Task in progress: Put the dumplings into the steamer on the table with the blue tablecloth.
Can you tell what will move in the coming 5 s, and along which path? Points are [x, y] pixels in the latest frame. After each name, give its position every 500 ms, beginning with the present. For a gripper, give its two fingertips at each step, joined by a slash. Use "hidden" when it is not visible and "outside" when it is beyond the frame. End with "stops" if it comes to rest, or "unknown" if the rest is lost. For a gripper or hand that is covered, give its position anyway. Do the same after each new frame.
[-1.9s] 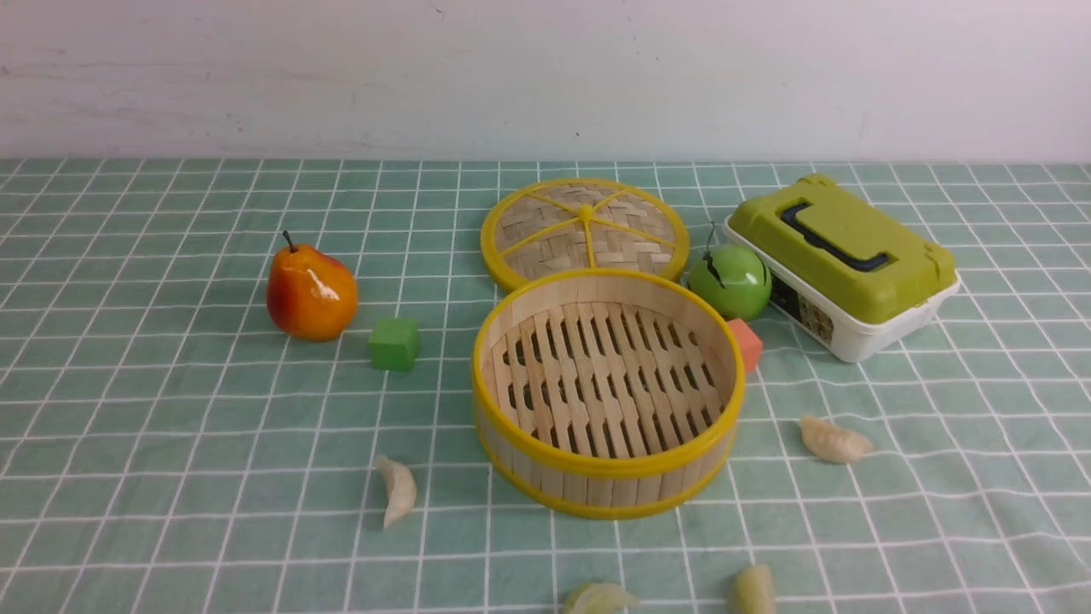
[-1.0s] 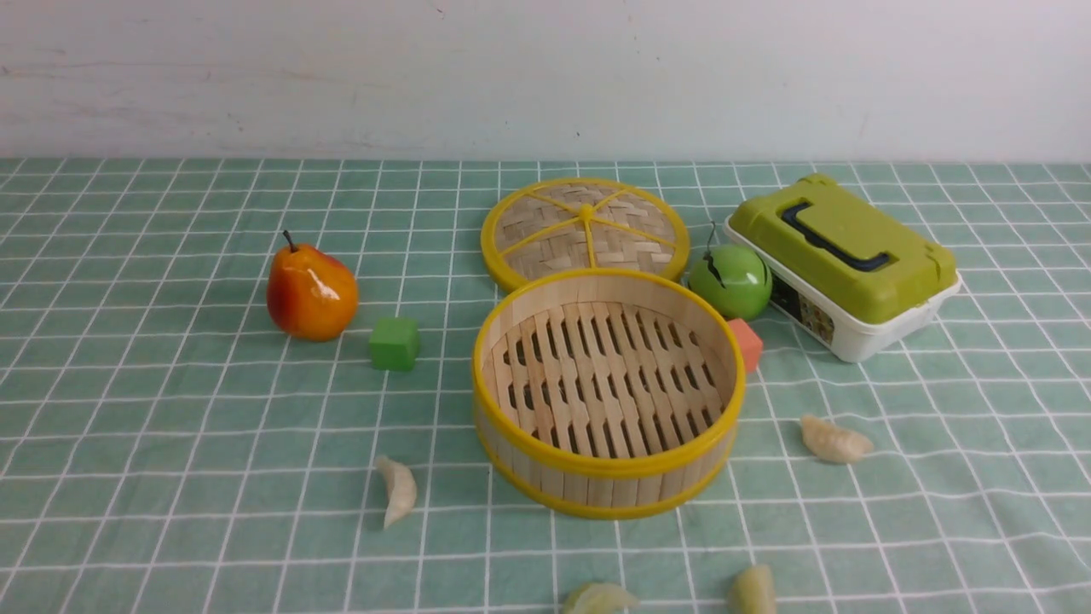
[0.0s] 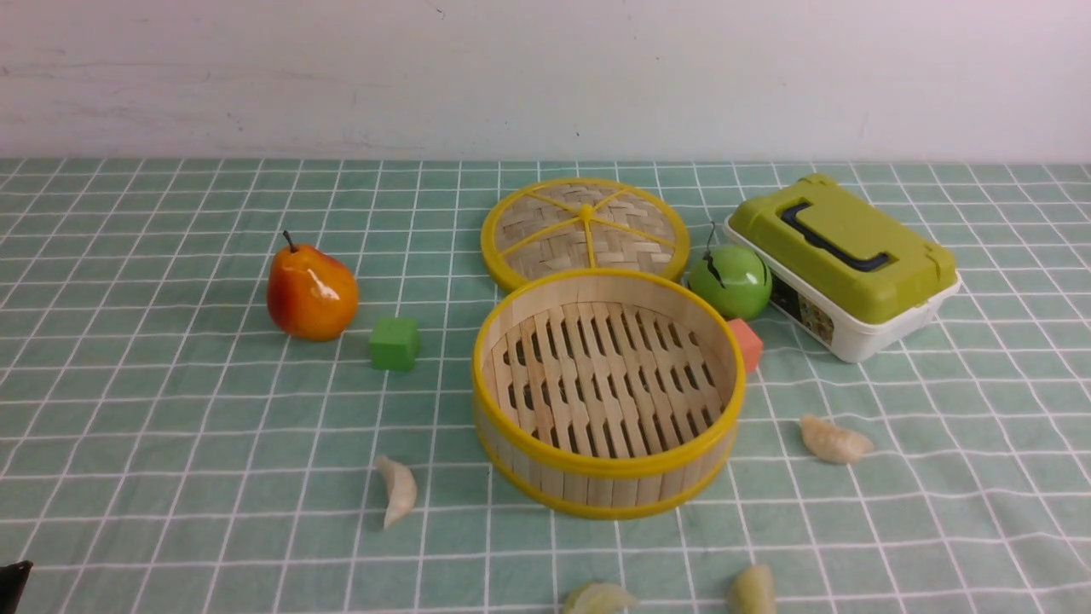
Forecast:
white dumpling: [397, 489] [397, 489] [397, 489] [398, 489] [402, 489] [518, 314] [649, 358] [649, 370] hidden hidden hidden
pale green dumpling: [598, 600] [598, 600] [598, 600] [598, 600] [598, 600] [598, 600] [598, 600] [598, 600] [598, 600] [598, 600] [578, 427]
robot's left gripper: [15, 581]/outside outside [92, 532]/[92, 532] [342, 480]/[410, 486] [397, 491]/[435, 494] [512, 313]/[540, 318] [652, 346]/[676, 349] [615, 322]/[682, 334] [543, 484]/[608, 530] [593, 581]/outside [626, 510]/[655, 529]
robot's right gripper: outside outside [1008, 514]/[1008, 514] [950, 552]/[951, 551] [957, 551]/[959, 549] [957, 554]/[960, 552] outside outside outside stops

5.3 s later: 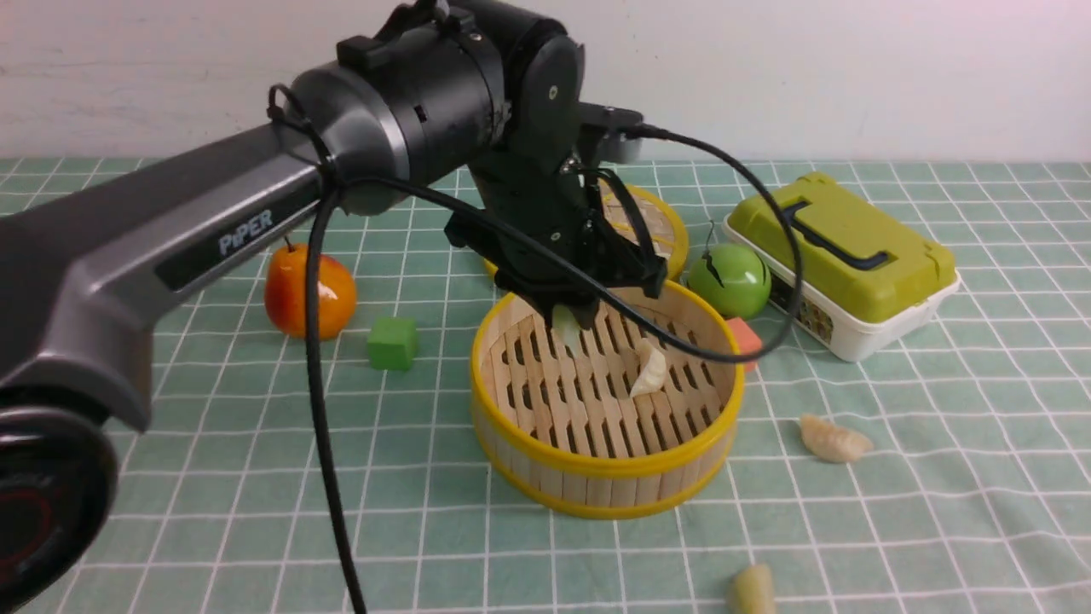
pale green dumpling: [566, 322] [542, 373] stops
pale green dumpling: [752, 592] [752, 592] [752, 592] hidden [707, 418] [648, 412] [605, 411] stops
cream dumpling: [834, 440] [834, 440] [834, 440] hidden [834, 440] [834, 440] [834, 440] [834, 440] [841, 442] [743, 400] [601, 345]
robot's left gripper: [568, 316]/[597, 325] [533, 368]/[566, 376] [470, 198]/[527, 207] [334, 465]/[334, 465] [214, 536]/[214, 536] [133, 550]/[133, 550] [119, 571]/[119, 571] [103, 571]/[103, 571] [101, 570]/[104, 572] [103, 567]/[106, 569] [97, 590]/[103, 592]
robot's right gripper: outside [980, 524]/[996, 514] [799, 551]/[826, 537] outside/[788, 591] [728, 577]/[760, 564] [596, 378]/[626, 369] [579, 399]/[637, 378] [820, 394]/[881, 364] [807, 457]/[840, 431] [725, 321]/[746, 308] [570, 351]/[596, 339]

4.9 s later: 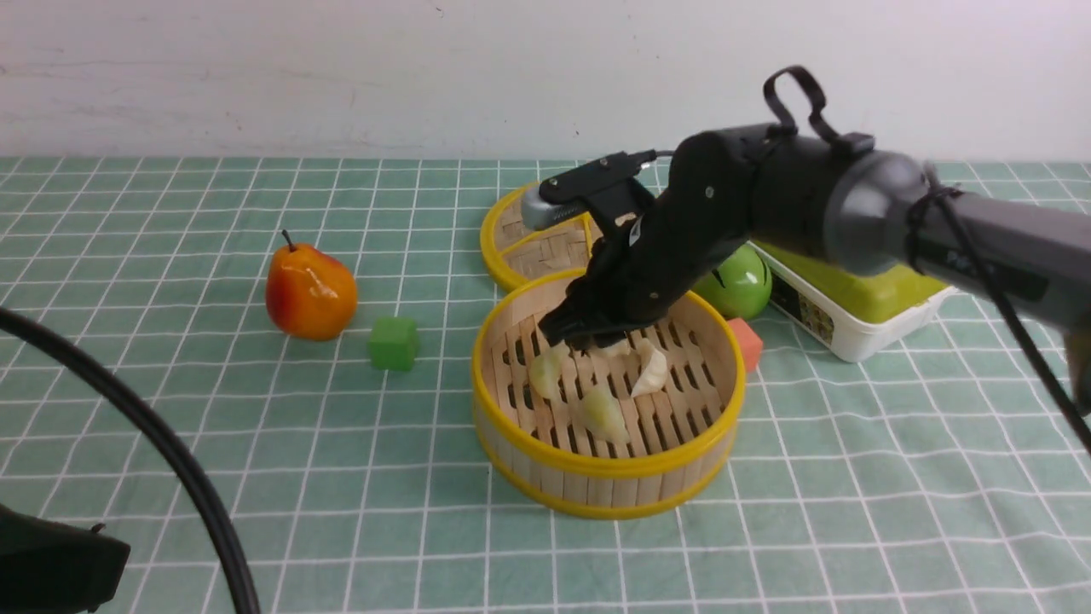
cream dumpling: [605, 341] [586, 360] stops
robot's left gripper: [102, 566]/[107, 568] outside outside outside outside outside outside outside outside outside outside
robot's right gripper: [576, 338]/[597, 328] [579, 286]/[612, 274] [764, 245]/[764, 245] [1018, 299]/[1019, 298] [1053, 322]/[1055, 321] outside outside outside stops

